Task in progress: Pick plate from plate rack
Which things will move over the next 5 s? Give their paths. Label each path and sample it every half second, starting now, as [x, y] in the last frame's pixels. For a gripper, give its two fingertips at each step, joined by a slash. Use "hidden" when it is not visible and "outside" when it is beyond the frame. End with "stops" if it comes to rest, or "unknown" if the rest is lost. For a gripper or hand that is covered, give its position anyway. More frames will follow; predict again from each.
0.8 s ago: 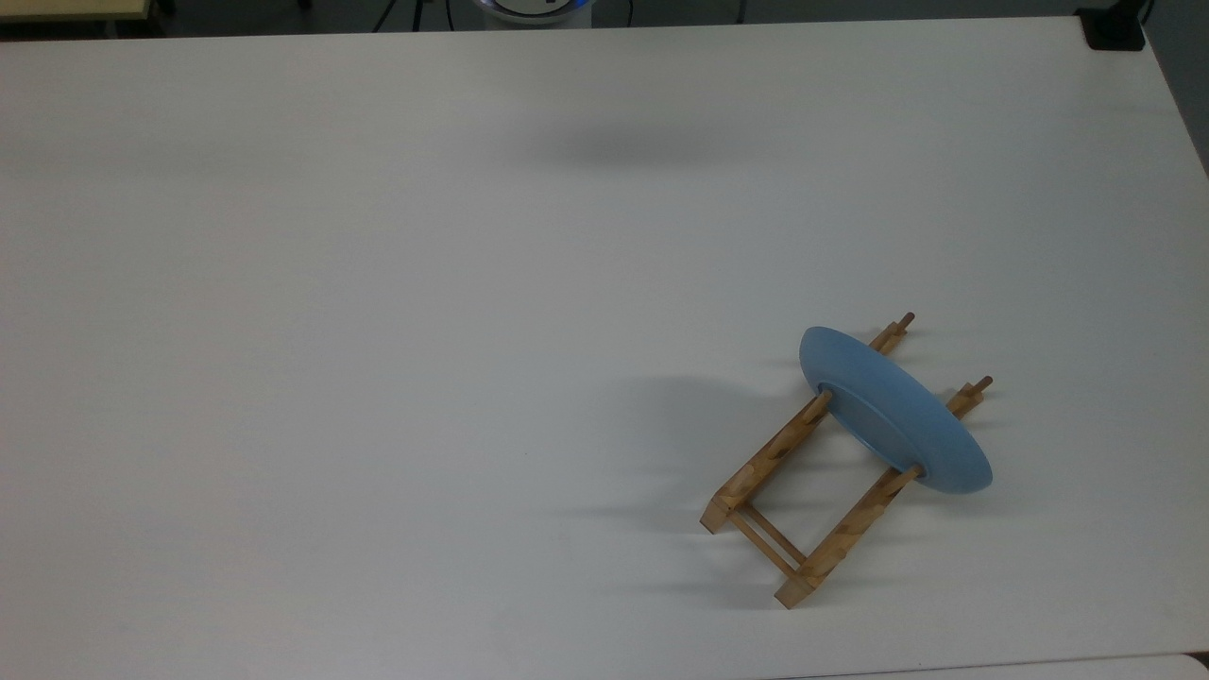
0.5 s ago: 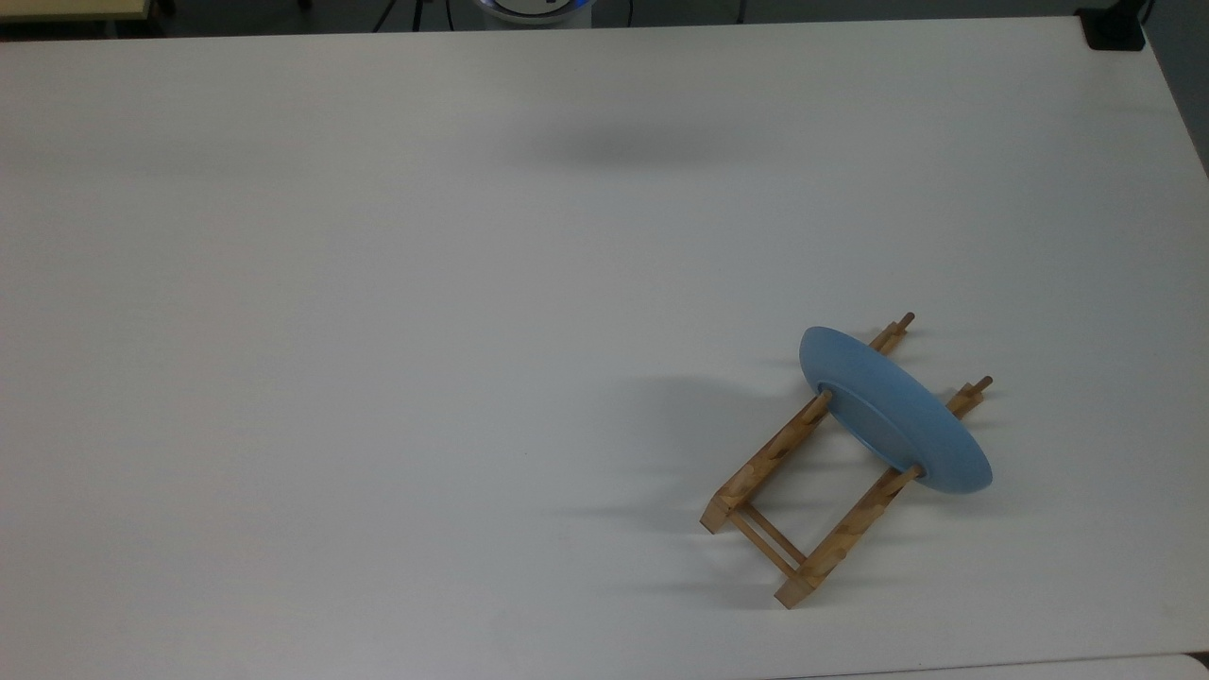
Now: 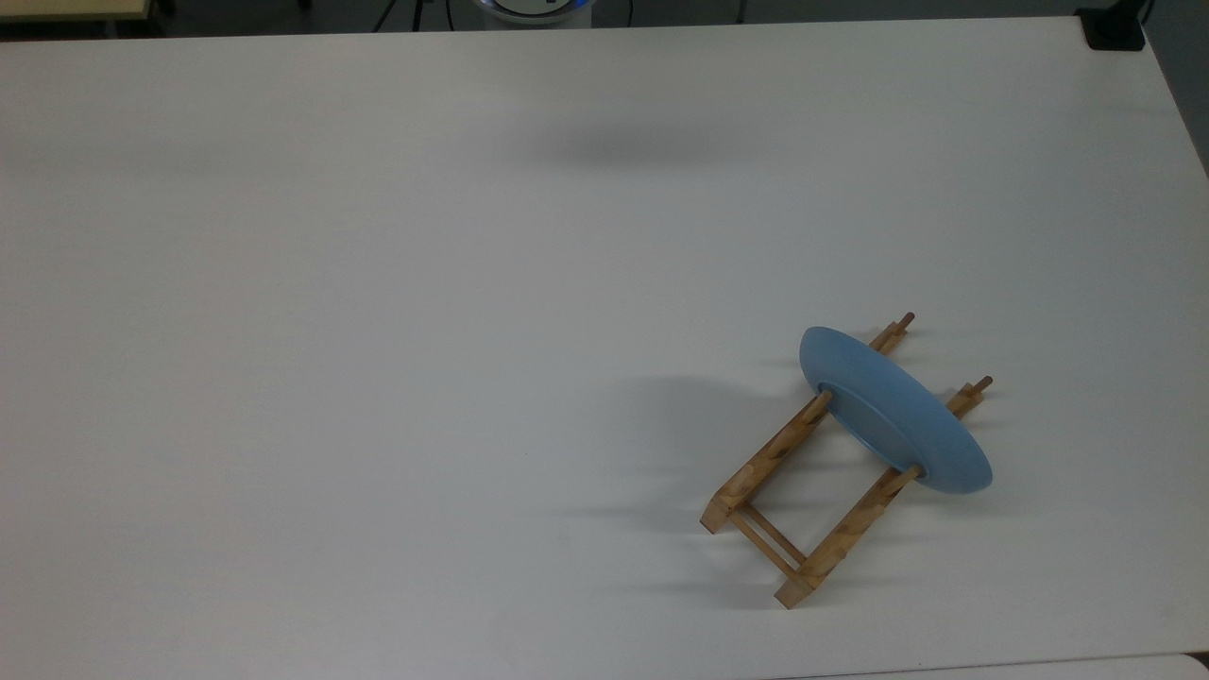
blue plate: [895, 410] [895, 410] [895, 410] [895, 410] [895, 410] [895, 410] [895, 410] [911, 411] [940, 370] [885, 262] [696, 70]
gripper: outside [435, 5]/outside [444, 40]/[550, 12] [573, 104]/[683, 79] [726, 242]/[825, 236] [769, 340]/[857, 344] [801, 357]/[870, 358] [831, 365]/[841, 366] [858, 324]/[869, 325] [791, 212]/[804, 211] [600, 37]/[612, 33]

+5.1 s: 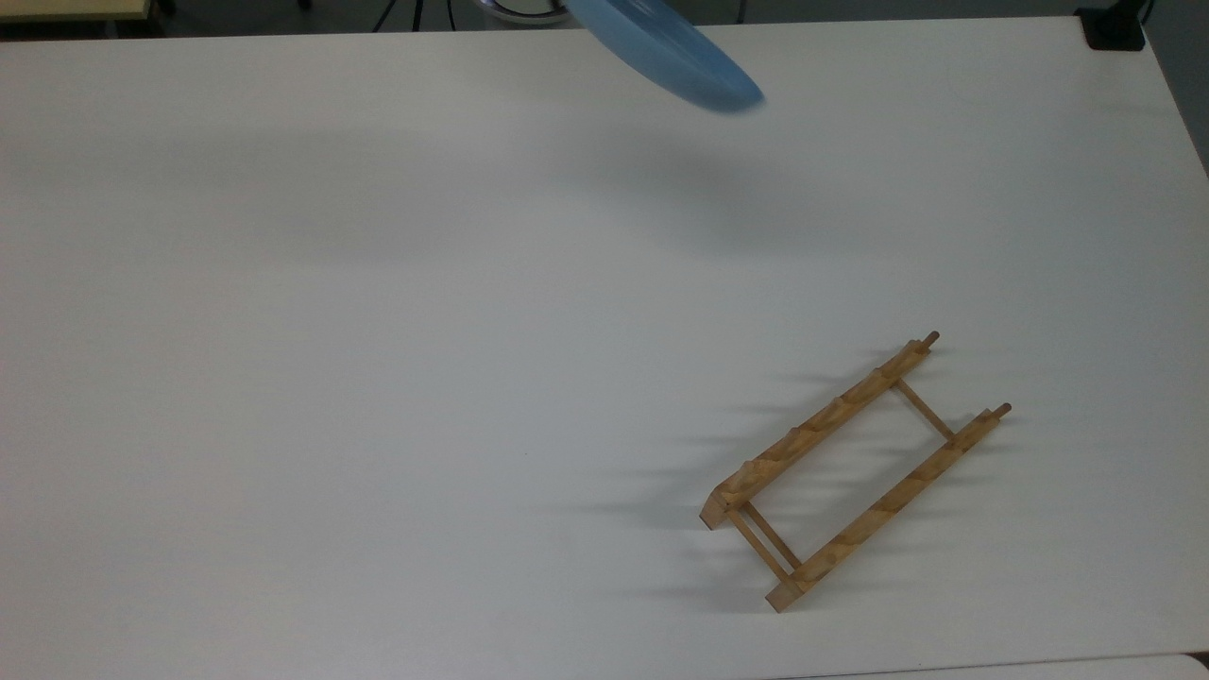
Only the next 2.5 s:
blue plate: [659, 34] [517, 65] [460, 162] [470, 197] [480, 212] [480, 218]
gripper: [560, 9]/[572, 5] [437, 62]/[446, 57] [386, 155]/[394, 152] [401, 202]/[408, 200] [380, 213]/[420, 197] [350, 186]/[424, 171]

